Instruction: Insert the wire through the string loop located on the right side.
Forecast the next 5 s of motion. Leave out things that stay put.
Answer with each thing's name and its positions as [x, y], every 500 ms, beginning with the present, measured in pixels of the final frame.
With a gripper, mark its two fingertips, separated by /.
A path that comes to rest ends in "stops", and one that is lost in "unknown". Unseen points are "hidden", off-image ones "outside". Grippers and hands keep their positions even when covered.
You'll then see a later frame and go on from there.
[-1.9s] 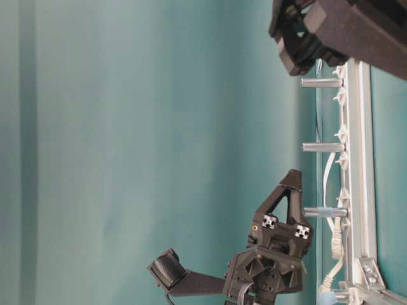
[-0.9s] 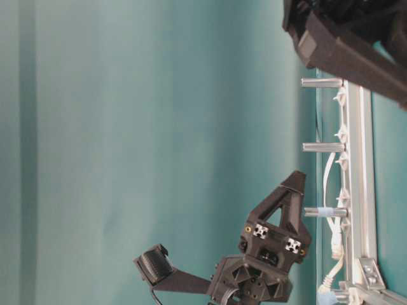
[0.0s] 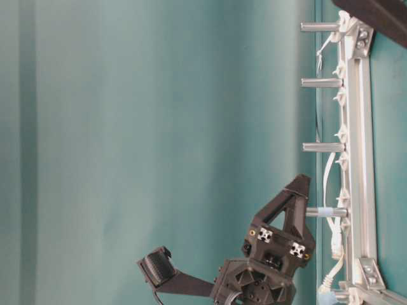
left gripper: [305, 176]/[304, 175] [310, 177]/[308, 177] [316, 182]/[314, 181] [319, 184]/[317, 183] [319, 183]/[317, 183] stops

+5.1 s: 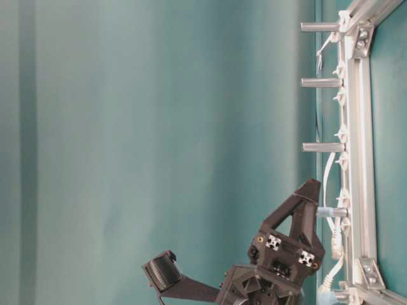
left gripper: [317, 180]/[315, 180] [316, 180]/[315, 180] [314, 179]/[313, 178] [314, 179]/[312, 178] [312, 177]/[311, 177] [310, 175]/[308, 175] stops

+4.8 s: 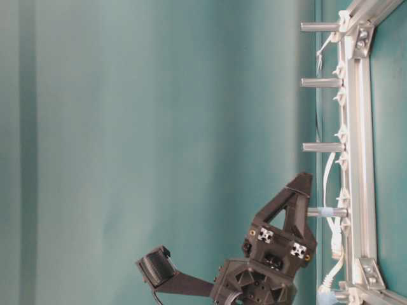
left gripper: [307, 173]/[306, 173] [307, 173]/[306, 173] [307, 173]/[306, 173] [329, 178]/[326, 177] [380, 199]/[367, 197] [403, 185]/[385, 187] outside outside outside outside outside

